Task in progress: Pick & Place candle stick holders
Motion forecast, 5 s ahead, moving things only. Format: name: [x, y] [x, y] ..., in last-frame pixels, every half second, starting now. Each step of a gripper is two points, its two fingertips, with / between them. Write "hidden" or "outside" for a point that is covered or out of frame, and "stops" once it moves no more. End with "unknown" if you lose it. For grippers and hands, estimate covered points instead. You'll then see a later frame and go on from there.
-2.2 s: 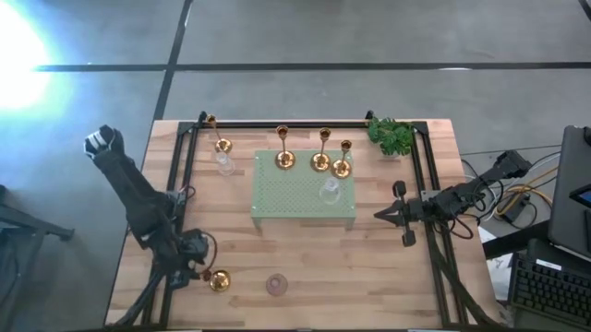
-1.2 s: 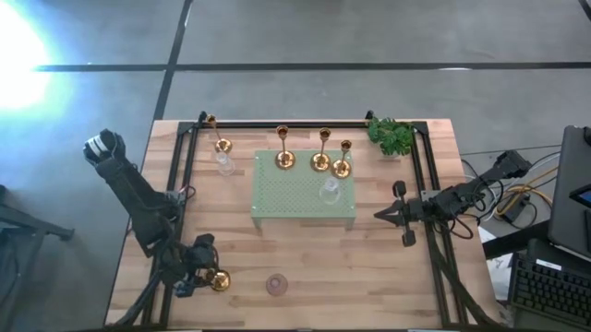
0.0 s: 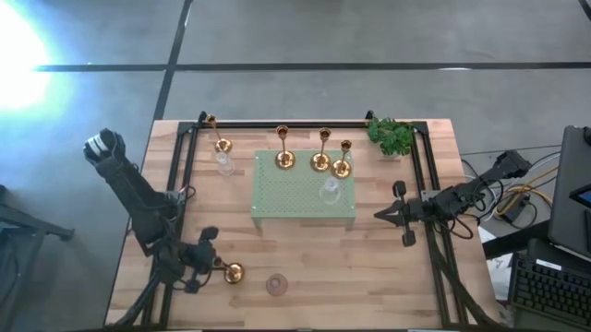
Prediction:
short gold candlestick holder: [229, 270] [239, 244] [248, 204] [255, 173] [264, 164] [260, 158] [261, 159] stops
robot's left gripper: [227, 270]/[227, 271] [237, 243]/[237, 244] [246, 201]/[246, 202] [253, 163]/[253, 165] [264, 158]/[264, 160] [261, 152]/[261, 153] [262, 152]/[262, 153] [265, 154]/[266, 155] [264, 154]/[264, 158] [257, 151]/[258, 157] [237, 135]/[240, 140]

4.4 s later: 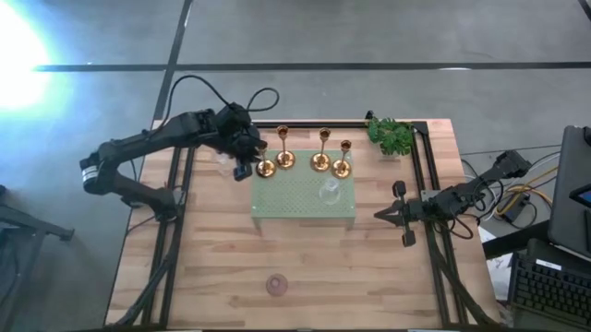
tall gold candlestick holder: hidden hidden [219, 136] [219, 136] [219, 136] [219, 136] [219, 136] [219, 136] [222, 136] [216, 142] [211, 148]
robot's left gripper: [259, 153]/[260, 159] [242, 140]/[244, 146] [212, 117]/[217, 120] [207, 132]/[213, 134] [216, 141]/[222, 143] [216, 139]/[221, 140] [214, 133]/[225, 134] [214, 129]/[225, 130] [223, 127]/[224, 127] [219, 115]/[220, 115] [215, 117]/[215, 118]

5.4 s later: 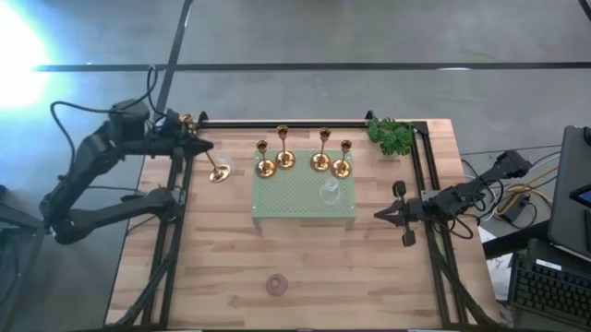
tall gold candlestick holder: [207, 153] [226, 167] [244, 181] [265, 189] [291, 174] [297, 162] [296, 163] [296, 169] [297, 174] [298, 180] [299, 173]
robot's left gripper: [212, 142]/[213, 143] [222, 161]/[222, 162] [246, 193]/[246, 194] [274, 182]/[275, 183] [295, 164]/[296, 165] [299, 153]/[300, 154] [301, 155]/[301, 156] [280, 172]/[280, 173] [272, 198]/[273, 199] [299, 176]/[300, 177] [302, 160]/[303, 161]

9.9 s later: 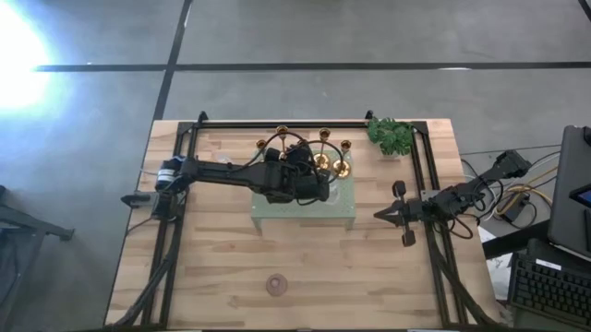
robot's left gripper: [303, 152]/[305, 153] [300, 151]/[307, 153] [300, 153]/[310, 157] [301, 156]/[311, 160] [297, 159]/[307, 163] [296, 164]/[306, 169] [295, 181]/[305, 187] [285, 205]/[294, 213] [255, 216]/[265, 222] [234, 218]/[244, 220] [225, 199]/[235, 200]

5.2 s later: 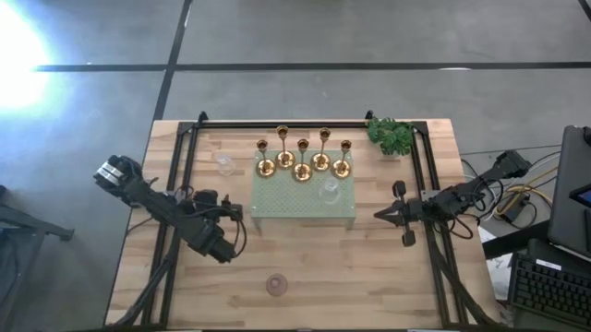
clear glass candle holder: [224, 163] [224, 163] [224, 163] [224, 163] [224, 163] [224, 163] [223, 162] [222, 161] [215, 155] [212, 147] [211, 145]
robot's left gripper: [220, 195]/[230, 196] [221, 187]/[230, 190] [217, 177]/[226, 180] [217, 175]/[226, 178] [216, 168]/[230, 173] [215, 162]/[229, 164] [210, 159]/[222, 158] [208, 155]/[220, 153] [207, 151]/[213, 150] [217, 156]/[217, 156] [228, 162]/[231, 162]

